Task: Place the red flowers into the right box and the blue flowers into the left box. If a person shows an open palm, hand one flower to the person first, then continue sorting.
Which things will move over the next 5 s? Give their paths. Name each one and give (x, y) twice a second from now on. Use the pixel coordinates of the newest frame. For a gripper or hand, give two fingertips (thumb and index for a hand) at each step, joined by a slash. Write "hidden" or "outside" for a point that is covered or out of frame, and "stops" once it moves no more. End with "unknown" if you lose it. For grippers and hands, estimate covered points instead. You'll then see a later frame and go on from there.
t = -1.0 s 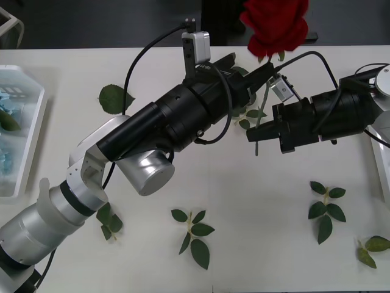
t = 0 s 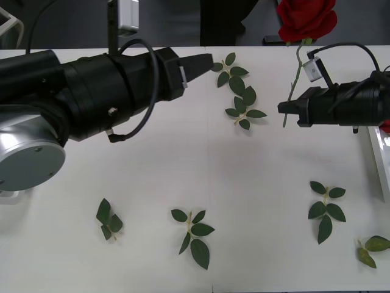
red rose with stem: (305, 26) (302, 9) (250, 22) (235, 12) (233, 9) (233, 9) hidden hidden hidden hidden hidden
person's hand: outside (166, 65)/(177, 82) (179, 100)/(195, 126) outside outside outside outside outside outside outside outside
robot's left gripper: (207, 59)/(173, 65) (153, 101)/(125, 92) (135, 118)/(116, 99) (133, 116)/(115, 100) (133, 116)/(115, 100) (132, 116)/(115, 100) (132, 116)/(115, 100) (132, 116)/(115, 100) (132, 116)/(115, 100) (132, 117)/(115, 102) (122, 145)/(111, 127)
robot's right gripper: (278, 107)/(278, 107) (276, 76)/(276, 76) (242, 18)/(242, 18) outside outside outside outside (213, 19)/(233, 5) (271, 96)/(276, 77) (298, 120)/(299, 94) (303, 119)/(304, 94)

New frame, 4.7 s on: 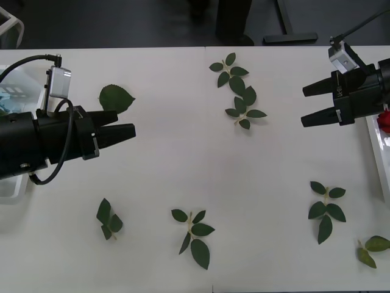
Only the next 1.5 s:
robot's left gripper: (132, 129)/(117, 116) (105, 144)/(98, 123) (84, 175)/(87, 139) (71, 178)/(81, 151)

